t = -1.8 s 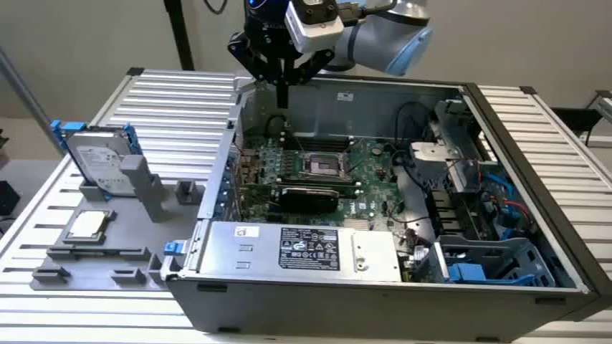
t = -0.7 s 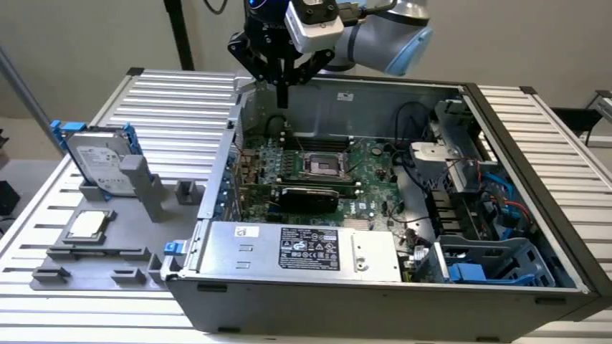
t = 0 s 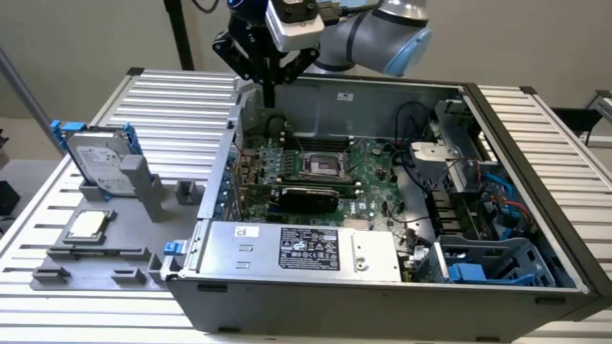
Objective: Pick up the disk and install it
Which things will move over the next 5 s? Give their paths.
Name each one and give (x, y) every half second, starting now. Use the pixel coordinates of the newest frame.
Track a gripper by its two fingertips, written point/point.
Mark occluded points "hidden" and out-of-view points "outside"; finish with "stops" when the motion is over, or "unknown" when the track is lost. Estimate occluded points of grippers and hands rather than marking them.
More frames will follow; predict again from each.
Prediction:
black two-finger gripper: (267, 107)/(273, 107) (252, 106)/(258, 106) (237, 106)/(243, 106) (220, 106)/(226, 105) (203, 105)/(209, 104) (184, 104)/(189, 104) (167, 103)/(173, 103) (151, 102)/(156, 102) (134, 100)/(140, 100) (119, 99)/(125, 99) (105, 98)/(111, 98)

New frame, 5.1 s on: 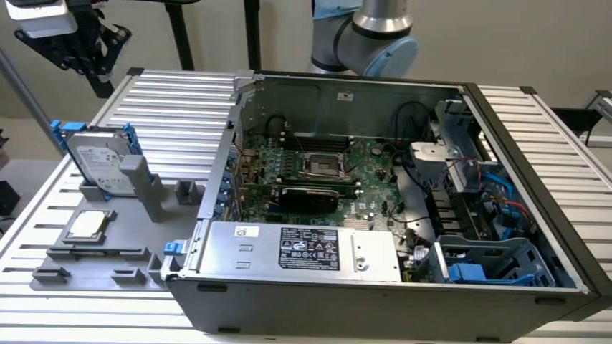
black two-finger gripper: (101, 97)/(108, 97) (85, 97)/(92, 97) (70, 97)/(77, 97) (57, 97)/(63, 97) (46, 97)/(53, 97) (46, 97)/(53, 97) (47, 97)/(53, 97) (48, 97)/(55, 97) stops

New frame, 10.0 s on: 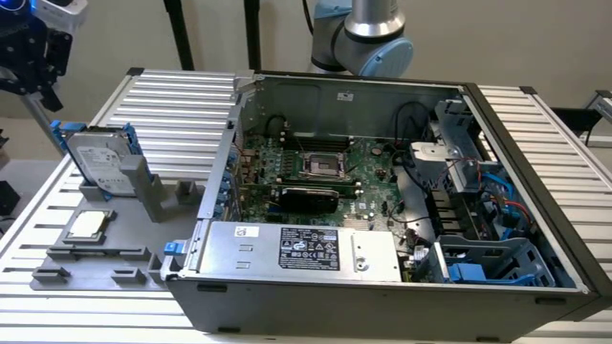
black two-finger gripper: (55, 111)/(61, 108) (57, 111)/(62, 109) (58, 112)/(63, 109) (60, 113)/(65, 110) (62, 114)/(67, 110) (64, 114)/(68, 111) (65, 115)/(69, 111) (64, 117)/(71, 111) (61, 119)/(72, 108) (61, 123)/(75, 109) (61, 127)/(77, 111)

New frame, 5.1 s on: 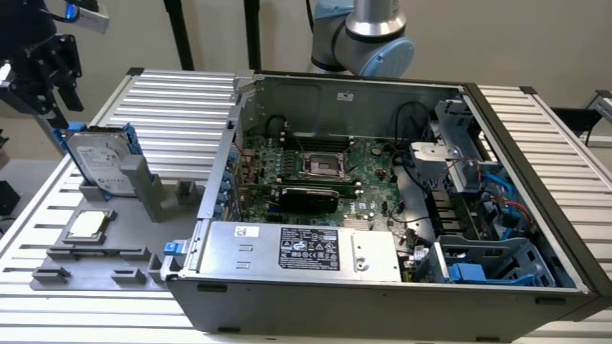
black two-finger gripper: (61, 128)/(77, 111) (64, 132)/(80, 115) (68, 136)/(83, 118) (71, 140)/(86, 122) (72, 144)/(87, 126) (74, 148)/(89, 129) (76, 152)/(90, 133) (77, 154)/(91, 135) stops

